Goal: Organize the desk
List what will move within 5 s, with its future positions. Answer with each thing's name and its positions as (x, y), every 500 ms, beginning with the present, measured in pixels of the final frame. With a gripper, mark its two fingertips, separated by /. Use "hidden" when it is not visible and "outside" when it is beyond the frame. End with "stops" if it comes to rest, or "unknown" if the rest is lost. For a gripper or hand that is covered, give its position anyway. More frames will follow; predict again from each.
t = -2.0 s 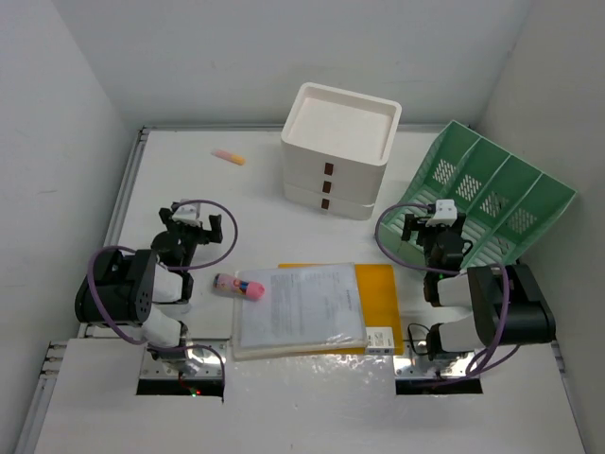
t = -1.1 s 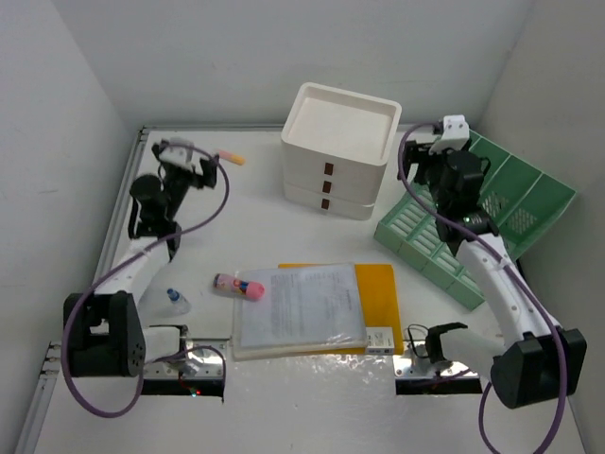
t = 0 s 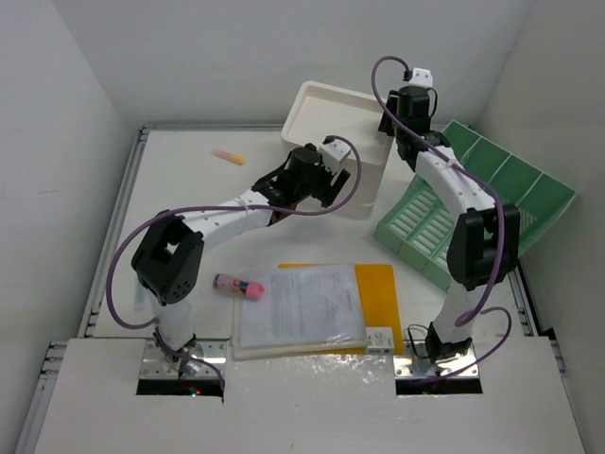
robot's left gripper: (317, 168)/(336, 183) (325, 166)/(326, 166) (304, 179)/(304, 179) (307, 175)/(327, 194) (320, 160)/(336, 169) (326, 159)/(330, 161) (331, 161)/(331, 161) (331, 160)/(334, 163) (335, 157)/(335, 157) (329, 173)/(329, 173) (309, 198)/(310, 198)
robot's right gripper: (389, 117)/(401, 119) (393, 115)/(400, 117) (396, 116)/(402, 117) (398, 116)/(403, 118) stops

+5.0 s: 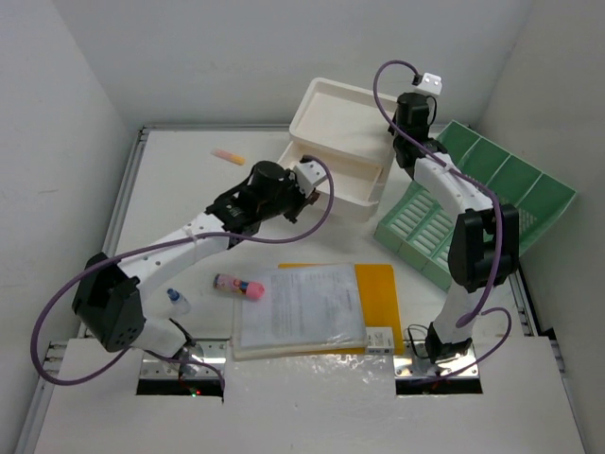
pink-capped tube of colored pens: (239, 287) (239, 287) (239, 287) (241, 287) (285, 200) (321, 163) (334, 165) (335, 167) hidden hidden hidden
robot's left gripper: (309, 198)/(310, 198) (271, 216)/(268, 254) (243, 260)/(234, 292) (238, 280)/(234, 292) (277, 174)/(279, 191) (311, 137)/(316, 172) (305, 142)/(308, 150) (314, 220)/(314, 221) (337, 187)/(341, 191) (339, 173)/(352, 181) (315, 178)/(330, 188)

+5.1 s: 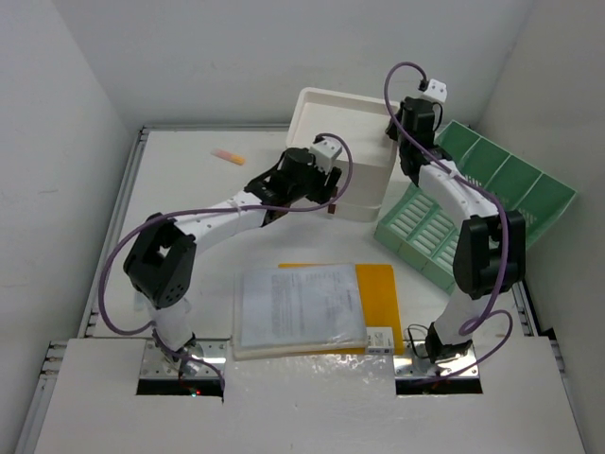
white three-drawer organizer: (342, 154) (343, 153) (342, 152) (341, 151) (339, 151) (339, 151) (339, 151) (337, 150) (337, 150) (336, 152) (328, 165)
robot's left gripper: (318, 177)/(333, 187) (319, 187)/(333, 197) (326, 185)/(327, 185) (322, 191)/(322, 191) (300, 217)/(300, 217) (308, 199)/(324, 218) (312, 193)/(324, 215) (314, 175)/(310, 204) (319, 179)/(314, 206) (317, 196)/(314, 204) (301, 222)/(299, 227)

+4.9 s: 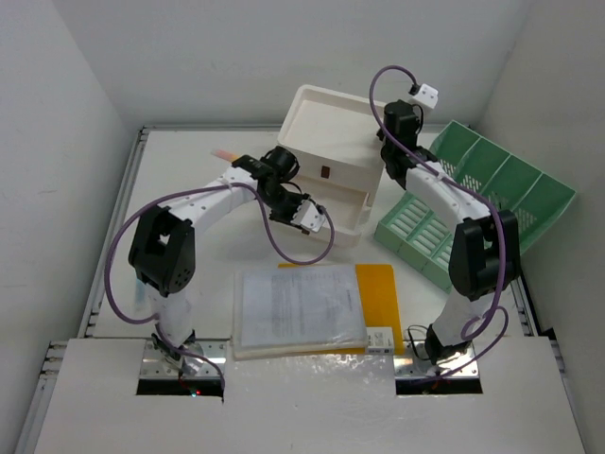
white three-drawer organizer: (329, 165) (327, 166) (326, 166) (327, 174) (329, 180) (329, 181) (329, 181) (329, 181) (329, 181) (329, 177) (330, 175)
small clear bottle with blue cap: hidden (179, 302) (179, 302) (179, 302) (179, 302) hidden (186, 299) (220, 220) (318, 215) (310, 222) hidden
robot's left gripper: (302, 220)/(299, 225) (312, 177)/(311, 212) (162, 161)/(196, 187) (150, 239)/(178, 256) (167, 261)/(186, 286) (173, 286)/(188, 309) (175, 300)/(179, 307) (207, 208)/(211, 215) (313, 211)/(315, 218) (327, 190)/(333, 222) (318, 225)/(318, 225)
robot's right gripper: (392, 122)/(396, 124) (391, 123)/(395, 125) (388, 120)/(391, 121) (381, 124)/(385, 124) stops

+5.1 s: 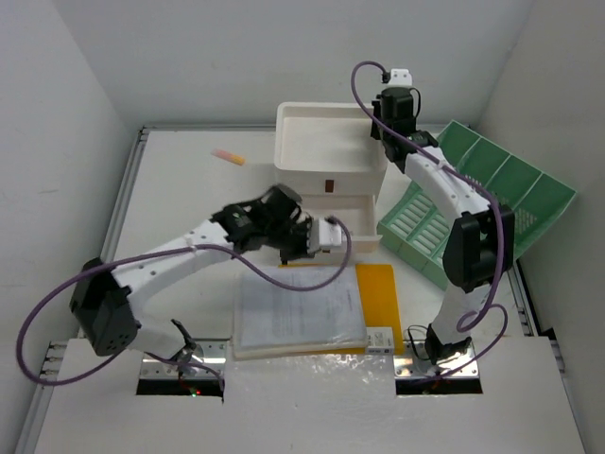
white three-drawer organizer: (330, 175) (330, 178) (335, 167) (339, 160) (342, 157) (346, 153) (342, 151) (340, 150) (339, 148) stops
robot's left gripper: (313, 256)/(313, 256) (313, 251)/(313, 251) (312, 236)/(312, 236) (333, 208)/(333, 208) (333, 199)/(333, 199) (316, 180)/(317, 181) (308, 192)/(319, 203) (307, 196)/(323, 210) (311, 192)/(327, 204) (318, 191)/(323, 194) (317, 192)/(317, 192)
robot's right gripper: (379, 122)/(382, 122) (383, 127)/(386, 128) (391, 124)/(394, 124) (391, 122)/(394, 123) (392, 125)/(396, 126) (402, 127)/(406, 130) (398, 123)/(402, 126) stops

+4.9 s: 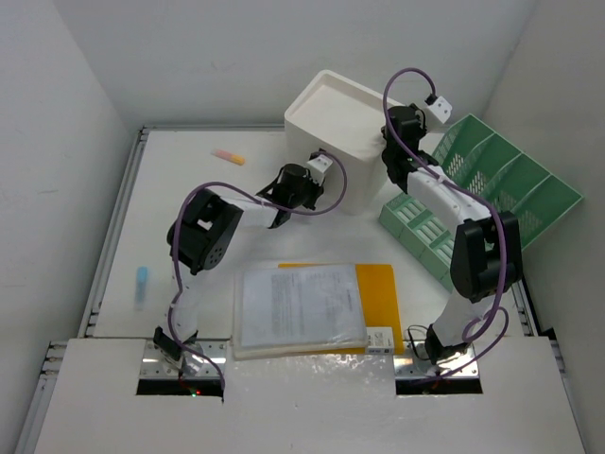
white three-drawer organizer: (340, 142) (335, 149) (331, 158) (329, 160) (327, 159) stops
orange highlighter: (229, 156) (229, 156) (229, 156) hidden (229, 156) (229, 156) hidden (226, 161) (231, 160) (264, 168) (287, 182)
robot's left gripper: (320, 191)/(320, 191) (302, 208)/(302, 208) (282, 219)/(292, 240) (203, 119)/(227, 143) (209, 139)/(232, 147) (223, 124)/(248, 131) (223, 156)/(243, 164) (218, 172)/(234, 183) (225, 167)/(228, 168) (219, 137)/(222, 141) (288, 193)/(290, 209)
robot's right gripper: (396, 121)/(400, 124) (395, 122)/(398, 126) (393, 123)/(397, 127) (392, 123)/(397, 126) (390, 120)/(394, 123) (387, 118)/(391, 120) stops

